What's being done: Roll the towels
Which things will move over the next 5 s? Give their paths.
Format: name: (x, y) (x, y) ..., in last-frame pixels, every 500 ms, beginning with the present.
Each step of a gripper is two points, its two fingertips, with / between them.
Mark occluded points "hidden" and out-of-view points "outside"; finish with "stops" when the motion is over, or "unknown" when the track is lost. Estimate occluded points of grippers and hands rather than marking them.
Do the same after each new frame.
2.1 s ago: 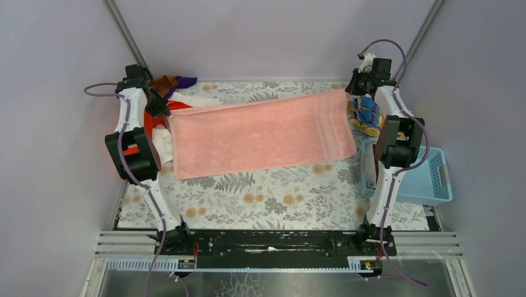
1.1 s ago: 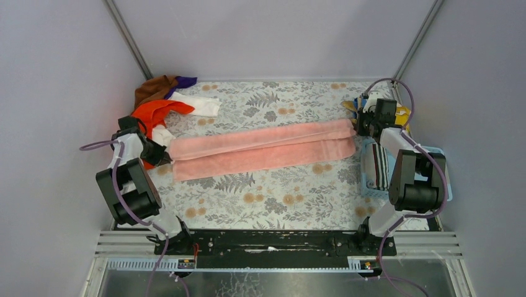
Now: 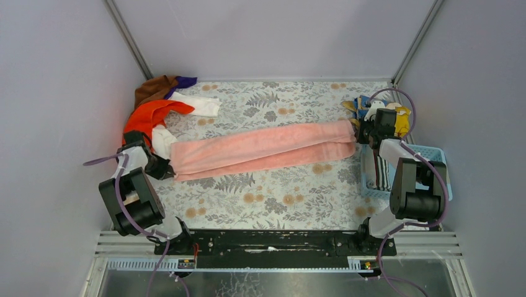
robot's left gripper: (172, 175)/(172, 174) (171, 177)/(172, 175) (169, 175)/(170, 174) (168, 174)/(168, 173) (168, 175)/(169, 173) (162, 168)/(170, 159) (202, 162)/(213, 156) (204, 177)/(215, 171) (192, 163)/(205, 154) (181, 155)/(190, 149) (176, 157)/(186, 148)
robot's right gripper: (358, 135)/(358, 135) (354, 136)/(354, 136) (357, 137)/(357, 137) (359, 142)/(359, 142) (354, 143)/(360, 143) (338, 136)/(346, 137) (290, 156)/(296, 154) (292, 164)/(298, 162) (310, 150)/(321, 148) (330, 140)/(341, 141) (331, 129)/(341, 131)

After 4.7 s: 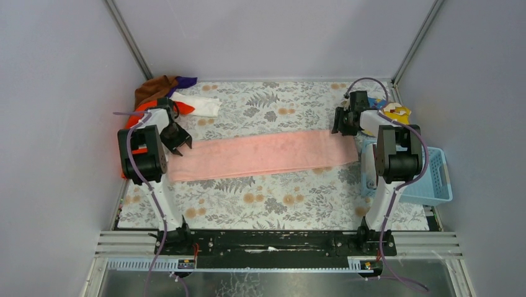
pink towel: (264, 155) (264, 155) (265, 154) (266, 154) (267, 153) (267, 153) (259, 155) (256, 155) (259, 154) (285, 144) (285, 144)
robot's left gripper: (179, 154)/(187, 148) (171, 159)/(181, 149) (174, 177)/(184, 169) (170, 180)/(180, 170) (178, 160)/(193, 150) (180, 165)/(195, 156) (166, 170)/(180, 159) (170, 161)/(186, 151) (171, 160)/(187, 150) (174, 157)/(191, 146) (181, 163)/(197, 152)
robot's right gripper: (334, 132)/(343, 134) (325, 132)/(335, 134) (312, 140)/(322, 142) (315, 141)/(326, 143) (335, 137)/(349, 137) (340, 139)/(354, 138) (336, 138)/(350, 137) (338, 144)/(348, 144) (342, 146)/(342, 146) (372, 107)/(372, 107) (333, 111)/(333, 111)

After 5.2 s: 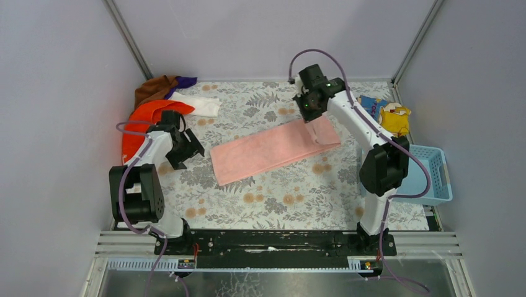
pink towel: (278, 148) (268, 152) (265, 153) (263, 154) stops
robot's left gripper: (186, 167)/(202, 155) (192, 171)/(207, 160) (202, 173)/(214, 165) (205, 172)/(214, 166) (209, 173)/(214, 170) (210, 173)/(214, 170) (210, 174)/(215, 170) (204, 169)/(211, 164) (214, 167)/(223, 161) (217, 171)/(224, 166) (222, 168)/(222, 167)
robot's right gripper: (306, 121)/(306, 121) (264, 145)/(264, 145) (248, 144)/(248, 144) (239, 149)/(239, 149) (232, 151)/(232, 151) (226, 153)/(226, 153) (221, 162)/(224, 162) (228, 157)/(238, 156) (274, 151)/(288, 149) (280, 151)/(294, 148) (281, 151)/(297, 147)

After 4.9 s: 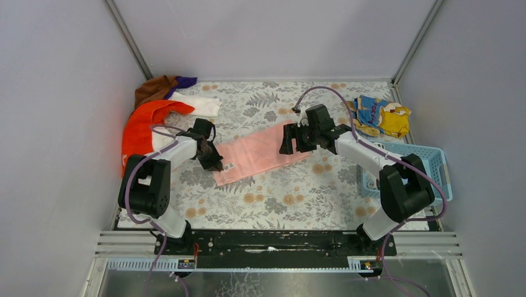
pink towel: (260, 153) (257, 154) (254, 154) (249, 155) (245, 156) (244, 156) (245, 157) (248, 160) (253, 163) (260, 166) (262, 163)
robot's left gripper: (221, 169)/(222, 168) (219, 154)/(220, 153) (211, 169)/(212, 168) (207, 160)/(207, 159) (199, 173)/(200, 172) (190, 167)/(199, 162) (199, 158)/(206, 152) (197, 160)/(202, 154) (220, 138)/(231, 133) (221, 120)/(239, 114) (228, 155)/(240, 151)
robot's right gripper: (281, 151)/(296, 148) (285, 149)/(302, 145) (285, 155)/(301, 151) (278, 154)/(293, 152) (276, 155)/(289, 156) (275, 146)/(287, 147) (263, 123)/(272, 126) (272, 130)/(280, 135) (286, 163)/(297, 167) (292, 166)/(305, 165) (296, 175)/(303, 173)

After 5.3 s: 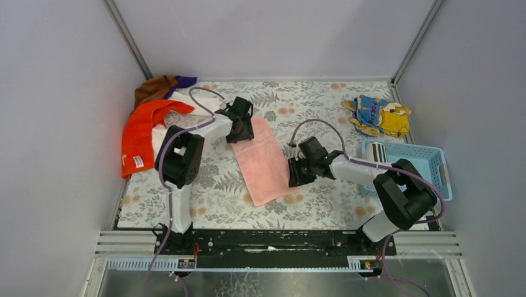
robot's left gripper: (235, 141)/(248, 138) (246, 132)/(263, 130) (246, 176)/(261, 172) (245, 173)/(257, 169) (228, 162)/(244, 156) (230, 183)/(244, 175) (229, 187)/(243, 179) (230, 181)/(239, 176) (230, 180)/(238, 176) (226, 179)/(230, 177) (212, 178)/(226, 169)
robot's right gripper: (290, 185)/(296, 184) (281, 190)/(291, 187) (273, 189)/(281, 187) (272, 192)/(281, 192) (266, 189)/(275, 182) (268, 198)/(275, 188) (268, 199)/(274, 189) (265, 202)/(271, 190) (262, 201)/(268, 190) (258, 198)/(258, 198) (257, 200)/(257, 200)

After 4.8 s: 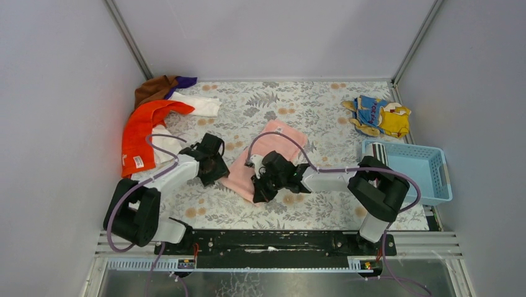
robot's left gripper: (215, 182)/(226, 176) (213, 183)/(228, 173) (218, 191)/(231, 180) (225, 183)/(235, 173) (229, 180)/(230, 180) (212, 182)/(225, 171) (215, 192)/(227, 181) (222, 194)/(233, 183) (225, 190)/(236, 179) (228, 186)/(238, 174) (230, 182)/(236, 175)
robot's right gripper: (255, 200)/(255, 200) (260, 199)/(260, 199) (260, 199)/(260, 199) (260, 199)/(260, 199) (260, 199)/(260, 199) (260, 197)/(260, 197) (260, 198)/(260, 198) (260, 198)/(260, 198) (260, 198)/(260, 198) (261, 198)/(261, 198) (264, 192)/(264, 192)

